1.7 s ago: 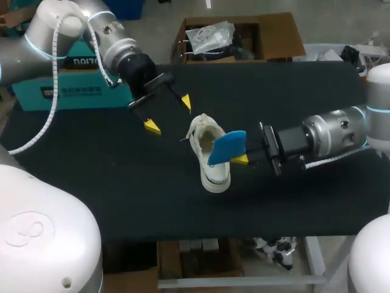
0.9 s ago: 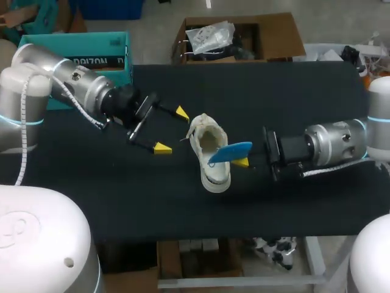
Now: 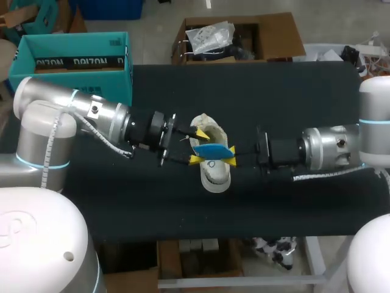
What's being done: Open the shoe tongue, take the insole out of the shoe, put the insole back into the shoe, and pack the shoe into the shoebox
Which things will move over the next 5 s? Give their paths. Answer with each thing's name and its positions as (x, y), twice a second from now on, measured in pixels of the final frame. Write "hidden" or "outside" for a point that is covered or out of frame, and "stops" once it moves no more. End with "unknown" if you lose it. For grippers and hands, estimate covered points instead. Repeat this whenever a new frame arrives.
robot's right gripper: (226, 159) (225, 158) (223, 158) (221, 159) (220, 159) (220, 159) (217, 159) (219, 161) (222, 161) stops

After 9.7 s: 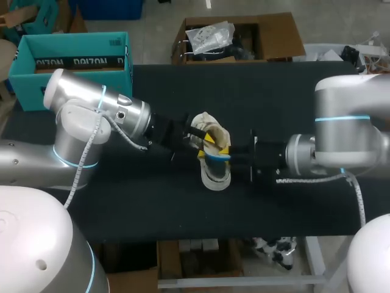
robot's left gripper: (208, 145) (207, 148) (207, 148) (206, 148) (206, 148) (206, 149) (206, 149) (205, 149) (200, 144) (188, 134) (173, 126)
robot's right gripper: (224, 157) (225, 157) (226, 157) (225, 156) (224, 155) (223, 155) (222, 157) (221, 157) (223, 161) (223, 170) (220, 165)

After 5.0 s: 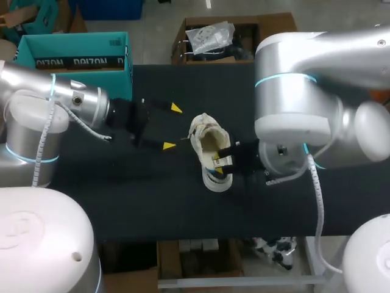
robot's left gripper: (173, 126) (159, 119) (154, 118) (152, 117) (148, 118) (151, 120) (152, 121) (156, 122) (161, 120) (171, 126) (177, 127)
robot's right gripper: (220, 165) (213, 168) (211, 175) (217, 160) (226, 152) (231, 153) (234, 153) (241, 152) (253, 147) (257, 149) (266, 143)

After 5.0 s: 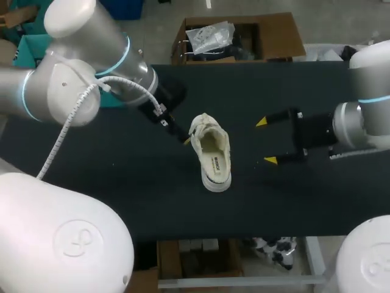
white and black sneaker: (211, 153) (211, 153) (211, 153) (211, 153) (211, 153) (211, 153) (212, 152) (207, 145) (194, 128) (179, 105) (161, 76)
blue and cream insole: (212, 154) (212, 154) (212, 154) (212, 154) (212, 154) (212, 154) (213, 154) (208, 148) (193, 131) (178, 109) (160, 79)
robot's left gripper: (177, 127) (186, 132) (189, 134) (191, 133) (191, 141) (195, 142) (198, 142) (195, 134) (180, 111) (174, 95) (156, 61)
robot's right gripper: (266, 143) (274, 140) (273, 135) (273, 137) (280, 128) (281, 127) (281, 127) (278, 112) (284, 110) (280, 103) (290, 103)

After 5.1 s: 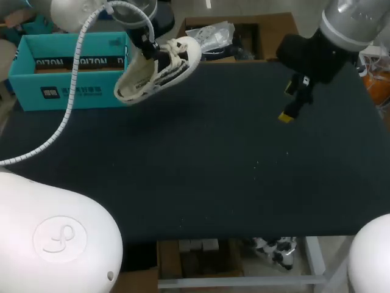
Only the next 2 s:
white and black sneaker: (158, 70) (116, 50) (77, 42) (73, 52) (74, 64)
blue and cream insole: (157, 73) (115, 54) (76, 47) (73, 57) (74, 69)
robot's left gripper: (148, 53) (107, 31) (67, 24) (66, 36) (66, 55)
robot's right gripper: (288, 102) (266, 107) (262, 108) stops

